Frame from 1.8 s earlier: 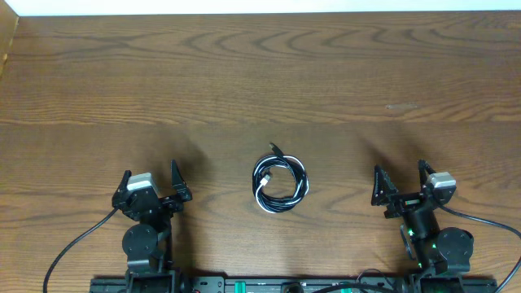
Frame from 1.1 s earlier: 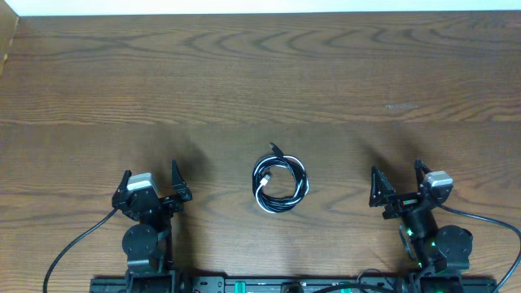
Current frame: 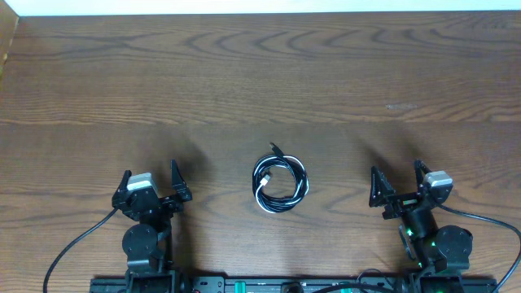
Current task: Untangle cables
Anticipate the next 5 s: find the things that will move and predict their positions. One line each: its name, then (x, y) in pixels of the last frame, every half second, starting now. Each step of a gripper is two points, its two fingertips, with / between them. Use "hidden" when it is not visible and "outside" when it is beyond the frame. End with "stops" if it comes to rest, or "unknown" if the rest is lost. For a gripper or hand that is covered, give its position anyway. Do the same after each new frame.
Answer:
robot's left gripper: (129, 174)/(171, 165) (129, 174)/(171, 165) (128, 172)/(171, 163) (139, 159)/(185, 159) (170, 147)/(210, 151) (195, 194)/(230, 197) (199, 195)/(234, 201) (198, 189)/(234, 195) stops
robot's right gripper: (374, 168)/(413, 162) (374, 168)/(413, 162) (377, 165)/(416, 160) (375, 162)/(415, 150) (352, 150)/(383, 148) (320, 160)/(349, 155) (302, 156)/(340, 158) (286, 164)/(315, 169) (299, 178)/(310, 180) (302, 177)/(311, 178) (298, 177)/(307, 178)

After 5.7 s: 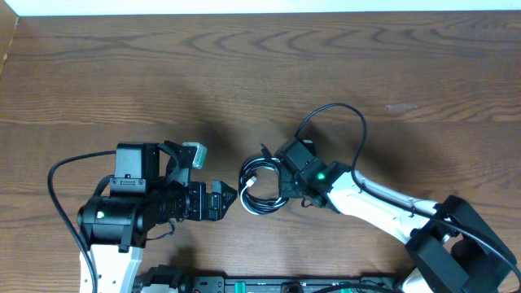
black cable: (265, 184) (271, 177) (274, 171) (274, 170) (274, 170) (273, 170) (273, 170) (273, 170) (269, 169) (267, 169) (286, 160)
white cable: (265, 186) (271, 178) (276, 168) (276, 168) (276, 168) (276, 169) (275, 169) (274, 170) (274, 172) (274, 172) (290, 162)
robot's left gripper: (199, 190)/(234, 195) (212, 190)/(221, 192) (227, 178)/(229, 178) (204, 171)/(231, 177) (186, 174)/(217, 179) (185, 176)/(217, 181) (185, 176)/(217, 181) (185, 176)/(217, 181) (185, 176)/(217, 181) (185, 176)/(217, 181) (189, 176)/(221, 181)
robot's right gripper: (289, 182)/(289, 182) (277, 125)/(277, 125) (304, 116)/(304, 116) (287, 148)/(312, 145) (278, 167)/(289, 169) (274, 168)/(290, 173) (287, 165)/(304, 177) (289, 171)/(301, 179) (299, 178)/(299, 178) (298, 176)/(298, 176) (296, 110)/(296, 110)

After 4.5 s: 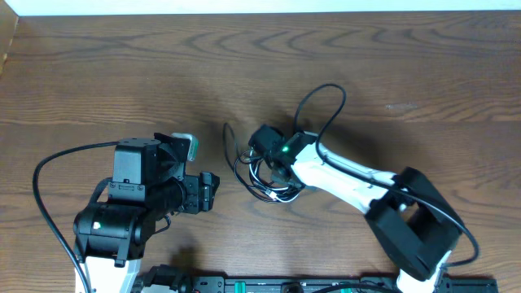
black cable: (267, 169) (287, 159) (302, 151) (297, 153) stops
white cable: (274, 172) (292, 161) (306, 152) (308, 151) (310, 152) stops
robot's left gripper: (185, 176)/(217, 181) (191, 176)/(222, 181) (211, 171)/(238, 179) (224, 173)/(242, 180) (223, 175)/(241, 182) (217, 177)/(237, 185) (210, 176)/(232, 183) stops
robot's right gripper: (298, 175)/(298, 175) (299, 109)/(299, 109) (356, 110)/(356, 110) (319, 131)/(363, 134) (301, 158)/(337, 163) (307, 143)/(331, 155) (313, 156)/(339, 158) (320, 168)/(345, 171) (322, 169)/(329, 171) (316, 169)/(334, 174) (328, 168)/(331, 169)

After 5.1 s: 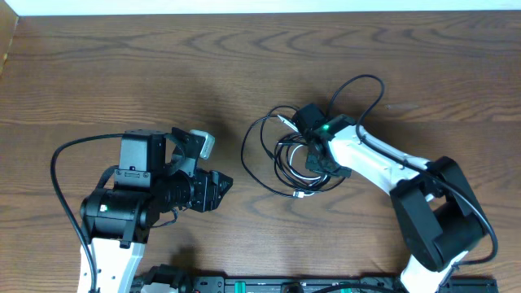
white cable: (308, 155) (308, 155) (308, 155) (308, 155) (308, 155) (308, 155) (308, 157) (307, 158) (305, 151) (306, 136) (312, 145)
robot's left gripper: (209, 175)/(230, 182) (209, 175)/(230, 182) (209, 176)/(230, 183) (209, 176)/(230, 183) (209, 176)/(230, 183) (209, 176)/(230, 183) (209, 176)/(230, 183) (209, 176)/(230, 183) (209, 178)/(230, 184) (223, 176)/(224, 177) (233, 163)/(234, 164)
robot's right gripper: (328, 167)/(331, 168) (322, 140)/(336, 143) (325, 147)/(338, 145) (326, 161)/(338, 159) (326, 163)/(335, 162) (324, 161)/(334, 161) (326, 167)/(335, 167) (329, 168)/(329, 168) (324, 155)/(324, 155) (318, 88)/(318, 88) (349, 69)/(349, 69)

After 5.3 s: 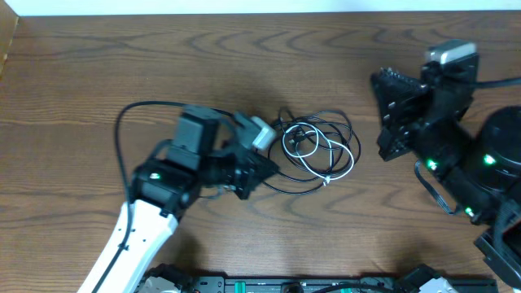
robot's left gripper: (278, 168)/(279, 169) (265, 158)/(267, 160) (210, 162)/(245, 186) (206, 166)/(242, 189) (206, 167)/(241, 190) (206, 167)/(241, 190) (206, 167)/(241, 190) (212, 167)/(247, 190) (219, 166)/(252, 190) (224, 159)/(256, 181) (236, 162)/(265, 182)
robot's right gripper: (369, 77)/(377, 75) (337, 120)/(385, 114) (309, 148)/(346, 136) (304, 144)/(327, 139) (309, 147)/(327, 151) (317, 157)/(317, 157) (314, 114)/(314, 114) (382, 74)/(383, 74) (351, 126)/(368, 123) (325, 152)/(341, 140) (327, 144)/(343, 132)

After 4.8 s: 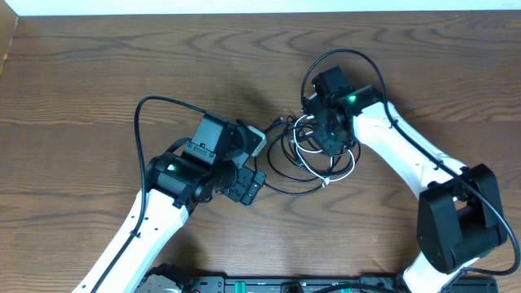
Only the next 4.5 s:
black cable: (307, 152) (307, 153) (308, 155) (313, 150) (332, 142) (344, 154) (338, 160) (336, 162) (308, 146) (277, 148)
white cable: (321, 147) (320, 149) (318, 152) (329, 115) (362, 104) (363, 114) (368, 127) (370, 131) (392, 123) (421, 138)
robot's left gripper: (234, 164)/(262, 183) (237, 162)/(265, 182) (236, 162)/(265, 182) (243, 165)/(270, 185) (303, 144)/(319, 174) (311, 139)/(329, 165) (326, 120)/(341, 139) (327, 129)/(341, 143) (290, 136)/(291, 137) (172, 127)/(173, 127)
robot's right gripper: (323, 145)/(339, 132) (327, 153)/(342, 143) (333, 160)/(333, 160) (347, 41)/(347, 41) (381, 47)/(381, 47) (381, 52)/(381, 52) (391, 73)/(391, 73) (400, 84)/(400, 84) (458, 83)/(458, 83) outside

